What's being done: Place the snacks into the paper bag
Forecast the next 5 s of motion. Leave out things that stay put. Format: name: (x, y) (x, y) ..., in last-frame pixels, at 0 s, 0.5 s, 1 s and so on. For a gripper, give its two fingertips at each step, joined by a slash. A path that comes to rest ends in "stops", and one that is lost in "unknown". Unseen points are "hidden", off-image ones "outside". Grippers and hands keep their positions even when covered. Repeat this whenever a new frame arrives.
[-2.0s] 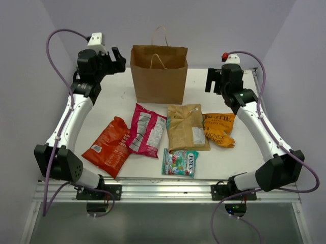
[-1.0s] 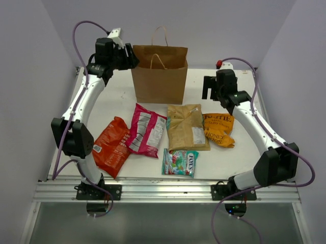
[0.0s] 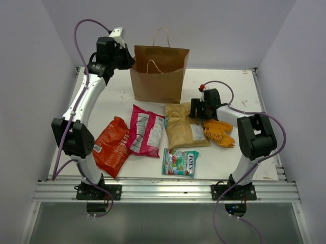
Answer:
brown paper bag: (159, 74) (157, 74) (157, 73) (158, 78) (159, 81) (160, 86) (159, 87) (159, 87) (162, 87) stops
tan snack bag: (185, 126) (184, 125) (209, 76) (208, 39) (187, 11) (162, 28) (150, 43) (152, 58) (163, 77) (168, 85) (169, 85)
robot's left gripper: (135, 61)/(135, 61) (134, 62)/(134, 62) (134, 63)/(134, 63) (135, 65)/(135, 65) (135, 66)/(135, 66) (135, 67)/(135, 67) (135, 70)/(135, 70) (134, 71)/(134, 71) (135, 71)/(135, 71) (135, 72)/(135, 72) (134, 74)/(134, 74)
robot's right gripper: (190, 116)/(201, 116) (193, 116)/(193, 116) (212, 74)/(212, 74) (215, 30)/(215, 30) outside (169, 14)/(169, 14) (158, 32)/(158, 32) (160, 53)/(160, 53) (153, 62)/(171, 58) (190, 80)/(211, 78) (200, 118)/(217, 118)

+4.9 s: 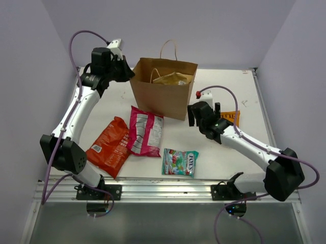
orange Kettle chips bag: (225, 127) (225, 127) (223, 118) (209, 76) (176, 59) (157, 66) (152, 64) (147, 70) (148, 76) stops
robot's right gripper: (195, 118)/(212, 116) (204, 122)/(220, 122) (219, 123)/(219, 123) (225, 57)/(225, 57) (183, 29)/(183, 29) (158, 48)/(158, 48) (153, 46)/(153, 46) (147, 63)/(155, 62) (157, 54)/(176, 49) (152, 110)/(165, 105) (128, 126)/(140, 120)

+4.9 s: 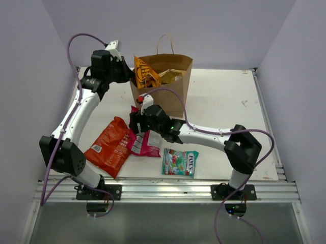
orange Kettle chips bag: (147, 77) (147, 77) (147, 77) (147, 77) (146, 77) (147, 77) (146, 79) (144, 82) stops
pink snack bag: (146, 133) (146, 134) (148, 135) (172, 92) (169, 56) (161, 50) (159, 56) (160, 63) stops
robot's right gripper: (129, 126)/(141, 119) (125, 132)/(137, 125) (134, 131)/(134, 131) (156, 84)/(156, 84) (164, 28)/(164, 28) (159, 38)/(159, 38) (155, 49)/(155, 49) (141, 65)/(151, 56) (162, 41)/(183, 32) (138, 114)/(150, 103) (124, 131)/(133, 121)

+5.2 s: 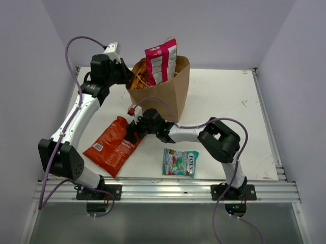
pink snack bag: (161, 65) (161, 65) (161, 65) (162, 66) hidden (157, 64) (153, 67) (145, 72) (145, 73) (144, 74) (143, 76)
red snack bag: (114, 146) (112, 150) (115, 150) (139, 90) (152, 69) (166, 39) (160, 41) (160, 52) (159, 55) (153, 64) (151, 69)
robot's right gripper: (125, 138)/(132, 129) (120, 140)/(126, 133) (127, 137)/(127, 137) (165, 65)/(165, 65) (169, 50)/(169, 50) (186, 6)/(186, 6) (170, 41)/(170, 41) (175, 35)/(175, 35) (171, 42)/(171, 42) (170, 60)/(170, 60) (162, 64)/(163, 62)

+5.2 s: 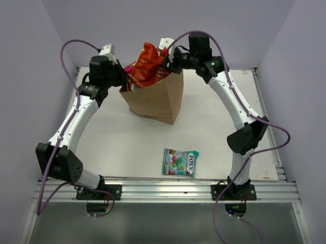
red snack bag: (150, 71) (147, 78) (150, 81) (154, 81) stops
teal Fox's candy bag: (180, 163) (180, 163) (180, 163) (180, 163) (180, 163) (181, 162) (173, 141) (155, 107) (138, 72) (137, 79) (144, 88)
robot's right gripper: (160, 67)/(161, 64) (157, 77)/(157, 75) (153, 87)/(157, 68) (169, 96)/(184, 79) (167, 157)/(179, 145) (168, 156)/(168, 156) (173, 107)/(174, 106) (142, 72)/(143, 72) (124, 47)/(125, 46) (134, 74)/(135, 74) (138, 84)/(145, 78)

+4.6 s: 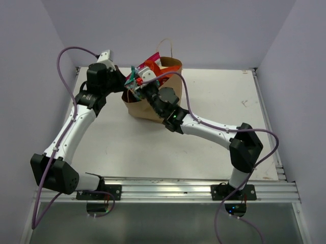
teal Fox's candy bag: (140, 83) (145, 90) (148, 94) (148, 95) (148, 94) (148, 94) (148, 94) (147, 95) (147, 97) (146, 100) (146, 101)
robot's right gripper: (136, 75)/(137, 74) (135, 87)/(149, 74) (164, 42)/(186, 36) (164, 64)/(177, 61) (169, 75)/(176, 74) (168, 71)/(176, 71) (166, 70)/(175, 70) (167, 62)/(177, 64) (167, 76)/(175, 78) (164, 80)/(173, 82) (163, 80)/(171, 82)

